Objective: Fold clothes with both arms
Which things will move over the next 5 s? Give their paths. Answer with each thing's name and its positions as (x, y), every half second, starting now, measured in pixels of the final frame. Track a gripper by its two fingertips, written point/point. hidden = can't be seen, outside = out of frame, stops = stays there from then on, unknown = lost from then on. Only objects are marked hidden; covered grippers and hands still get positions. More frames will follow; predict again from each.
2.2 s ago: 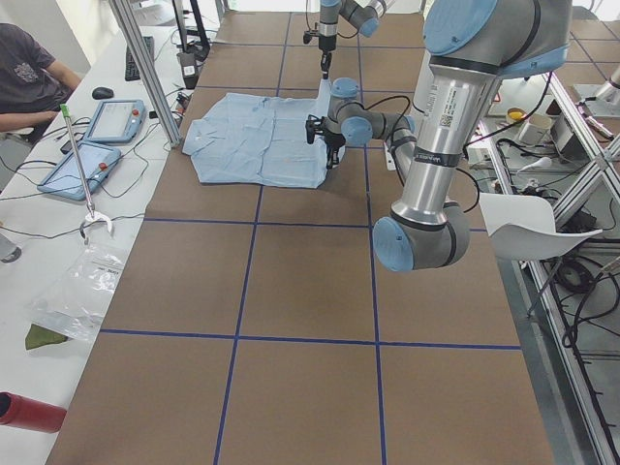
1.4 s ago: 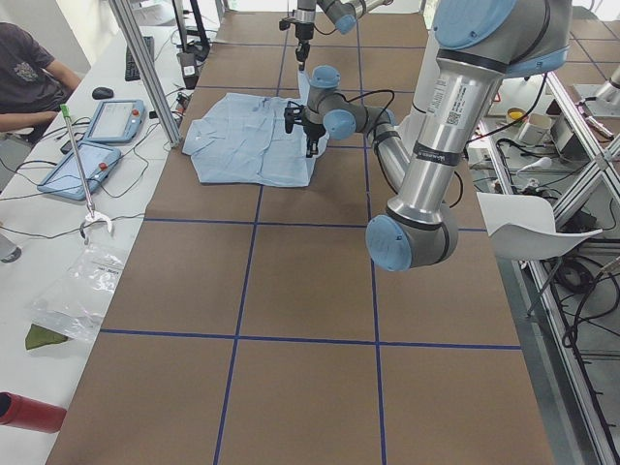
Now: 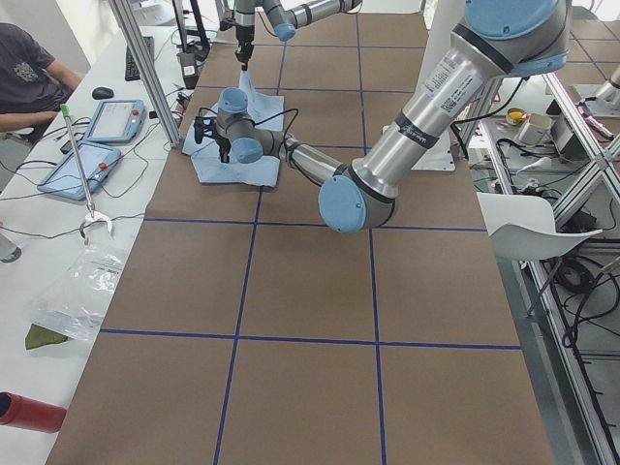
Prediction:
robot's left gripper: (224, 159)/(224, 158) (213, 163)/(213, 163) (208, 169)/(208, 169) (206, 166)/(206, 165) (206, 175)/(207, 159) (210, 178)/(210, 156) (212, 177)/(212, 155) (214, 180)/(213, 158) stops
robot's right gripper: (246, 71)/(246, 71) (241, 74)/(241, 74) (237, 76)/(237, 76) (234, 77)/(234, 76) (231, 81)/(237, 74) (247, 85)/(254, 77) (264, 95)/(270, 86) (272, 100)/(277, 91) (276, 102)/(280, 96) (278, 101)/(280, 98) (283, 97)/(283, 97)

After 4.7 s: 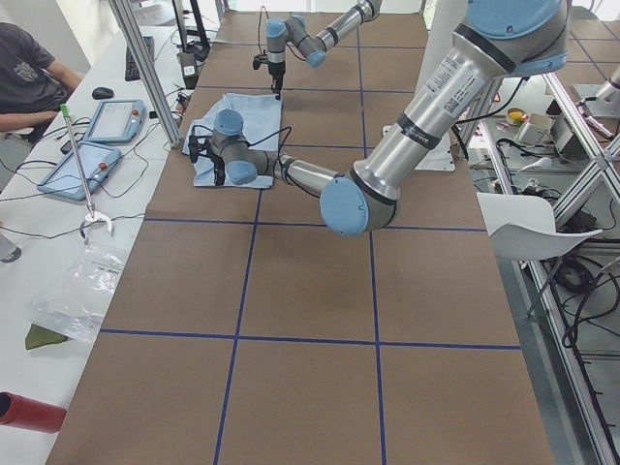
light blue shirt: (235, 140) (257, 128) (279, 116) (308, 115) (321, 115) (328, 117) stops
robot's left gripper: (217, 182)/(216, 160) (218, 182)/(217, 159) (222, 179)/(220, 156) (224, 180)/(222, 157) (224, 178)/(222, 155) (246, 172)/(244, 149) (284, 161)/(278, 140) (300, 154)/(292, 136) (303, 157)/(295, 141) (305, 161)/(298, 148) (306, 163)/(300, 150)
robot's right gripper: (279, 99)/(280, 99) (293, 90)/(293, 90) (329, 79)/(329, 79) (373, 88)/(373, 88) (394, 89)/(394, 89) (369, 86)/(365, 83) (334, 77)/(331, 72) (319, 80)/(315, 72) (313, 78)/(308, 69) stops

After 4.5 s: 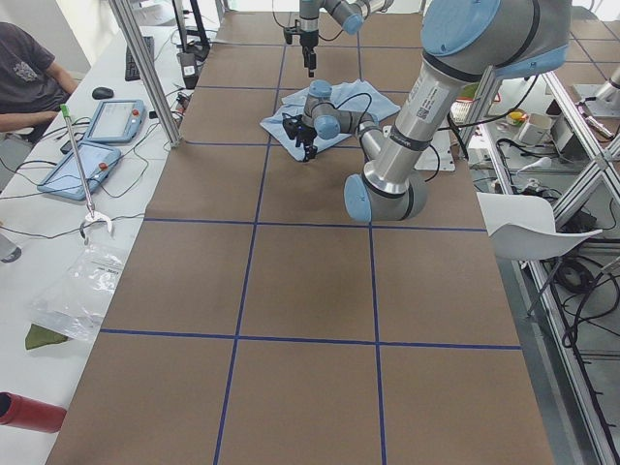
light blue shirt: (329, 117) (329, 117) (329, 117) (329, 117) (326, 118) (314, 124) (302, 131) (291, 134) (282, 137) stops
robot's left gripper: (305, 161)/(298, 147) (306, 163)/(300, 150) (306, 161)/(301, 152) (304, 157)/(303, 155) (295, 155)/(295, 154) (271, 155)/(270, 155) (246, 154)/(246, 153) (223, 152)/(223, 151) (218, 153)/(218, 153) (216, 155)/(217, 143) (232, 167)/(233, 147)
robot's right gripper: (312, 78)/(308, 68) (312, 77)/(308, 68) (312, 77)/(308, 68) (312, 77)/(308, 68) (312, 77)/(309, 68) (312, 78)/(310, 69) (312, 78)/(310, 69) (311, 78)/(310, 69) (311, 78)/(310, 69) (312, 83)/(310, 73) (318, 97)/(314, 86)

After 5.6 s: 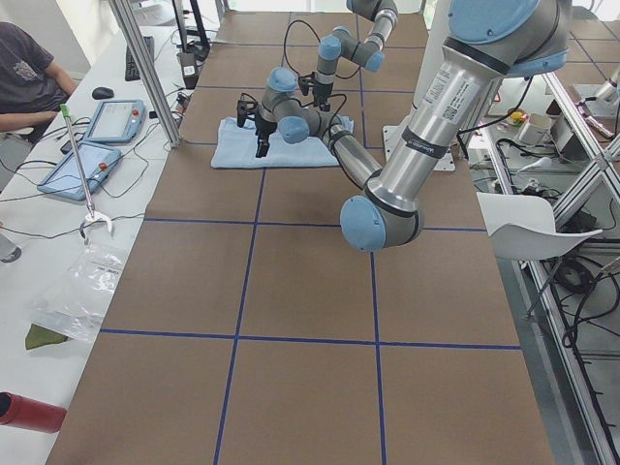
robot's left gripper: (257, 157)/(257, 137) (262, 158)/(261, 138) (265, 160)/(265, 140) (267, 162)/(267, 142) (272, 162)/(272, 142) (274, 161)/(273, 141) (276, 159)/(275, 139) (313, 152)/(308, 133) (342, 161)/(335, 141) (353, 164)/(347, 147) (353, 164)/(347, 149)
robot's right gripper: (322, 120)/(316, 107) (328, 130)/(321, 116) (327, 129)/(320, 115) (322, 124)/(316, 110) (315, 113)/(308, 99) (306, 96)/(299, 82) (305, 95)/(297, 82) (315, 91)/(309, 80) (319, 89)/(314, 79) stops

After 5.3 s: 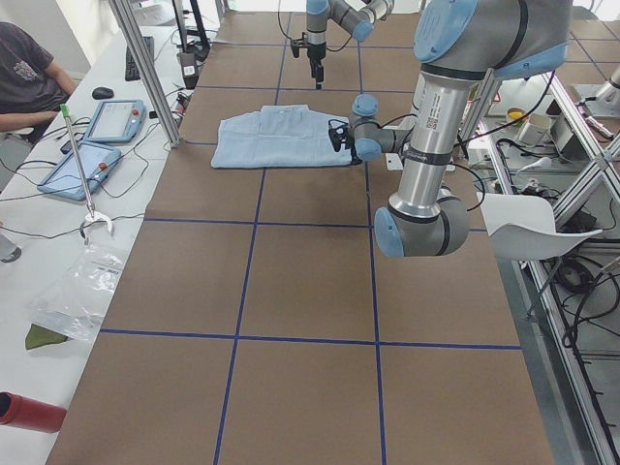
robot's left gripper: (352, 164)/(347, 150) (352, 165)/(347, 152) (351, 164)/(347, 154) (350, 163)/(347, 154) (346, 157)/(346, 156) (343, 153)/(343, 153) stops
robot's right gripper: (319, 90)/(315, 79) (319, 90)/(315, 79) (319, 90)/(315, 79) (319, 90)/(315, 79) (319, 90)/(315, 79) (324, 99)/(325, 89) (331, 115)/(340, 105) (331, 118)/(345, 110) (342, 125)/(354, 115) stops

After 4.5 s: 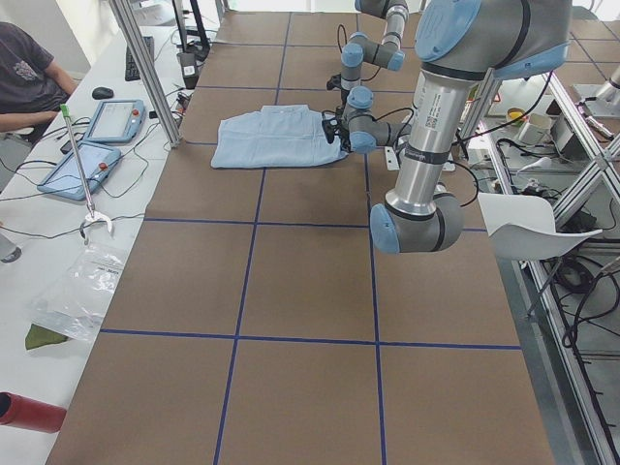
light blue shirt: (280, 138) (280, 138) (280, 138) (280, 138) (280, 138) (281, 137) (281, 137) (282, 136) (288, 135) (302, 135) (316, 134)
robot's left gripper: (342, 149)/(342, 149) (342, 150)/(342, 150) (342, 150)/(342, 150) (342, 150)/(342, 150) (342, 149)/(342, 149) (342, 150)/(342, 150) (342, 150)/(342, 150) (342, 144)/(342, 144) (353, 127)/(353, 127) (369, 113)/(369, 112) (376, 107)/(376, 107)
robot's right gripper: (343, 126)/(356, 116) (344, 127)/(356, 117) (343, 127)/(356, 117) (342, 129)/(355, 120) (343, 129)/(354, 120) (344, 129)/(352, 123) (345, 126)/(347, 124) (344, 120)/(344, 120) (349, 111)/(350, 110) (367, 92)/(368, 91) (363, 79)/(363, 79)

